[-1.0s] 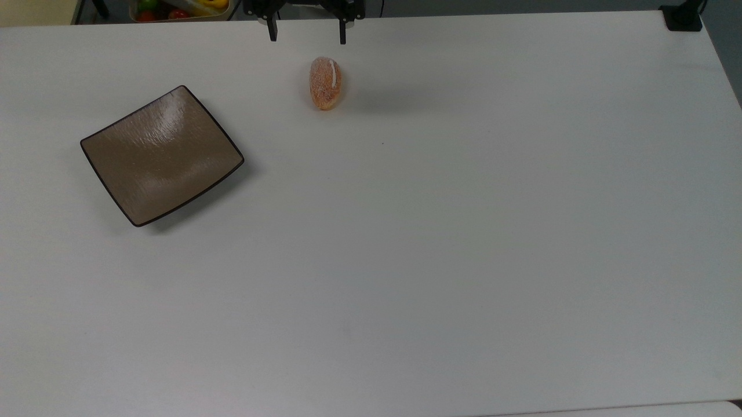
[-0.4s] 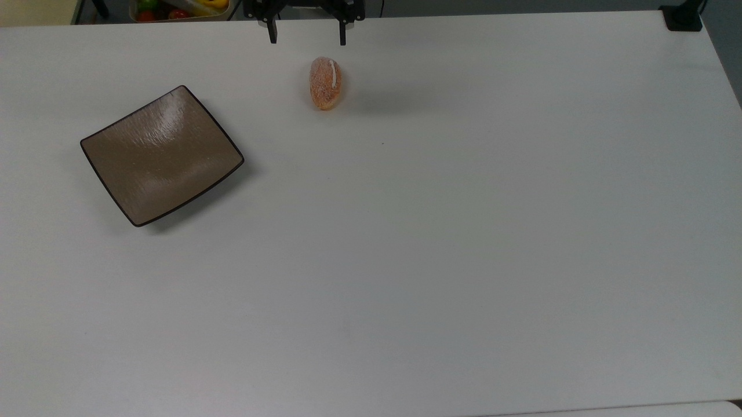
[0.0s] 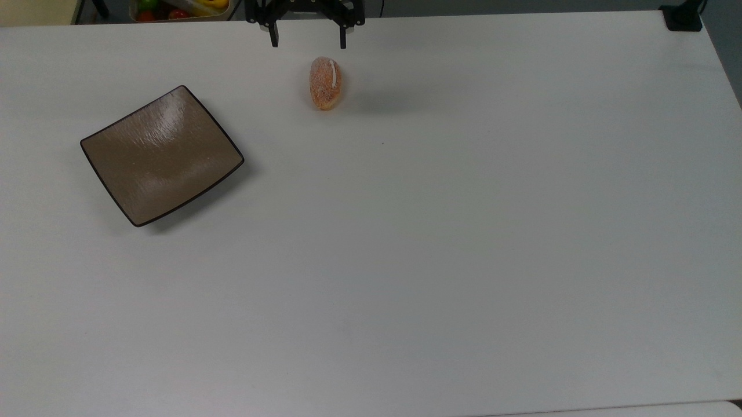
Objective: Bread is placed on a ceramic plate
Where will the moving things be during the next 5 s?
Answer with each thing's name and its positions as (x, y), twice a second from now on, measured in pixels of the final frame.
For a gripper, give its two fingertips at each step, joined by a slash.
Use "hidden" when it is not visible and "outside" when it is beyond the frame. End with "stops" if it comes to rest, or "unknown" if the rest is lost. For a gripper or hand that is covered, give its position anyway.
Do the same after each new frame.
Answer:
oval bread roll: (326, 83) (326, 83) (326, 83) (326, 83) (326, 84) (320, 83) (291, 75) (223, 75) (161, 117) (165, 161) (165, 163)
gripper: (278, 43)/(340, 44) (283, 44)/(338, 46) (280, 45)/(330, 47) (296, 58)/(343, 58) (304, 78)/(347, 76) (316, 80)/(334, 80) (293, 72)/(310, 73) (221, 65)/(240, 67) (157, 110)/(175, 115) (140, 136)/(179, 147) (135, 136)/(184, 149)

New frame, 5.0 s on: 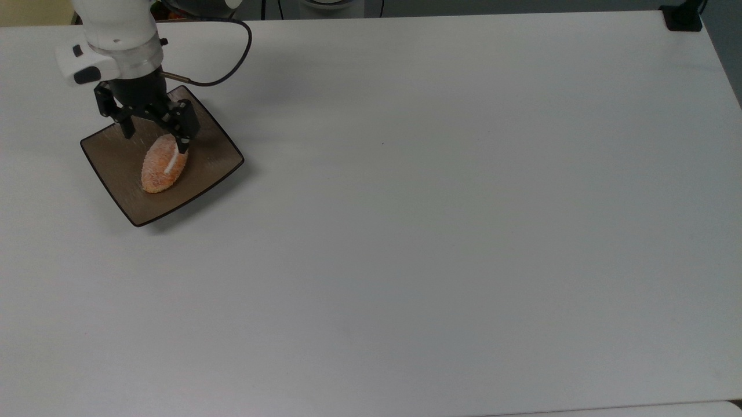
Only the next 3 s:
gripper: (133, 136)/(182, 150) (116, 92)/(169, 108) (183, 34)/(242, 44) (247, 43)/(308, 50) (237, 43)/(298, 51) (231, 42)/(292, 51) (228, 48)/(288, 59)

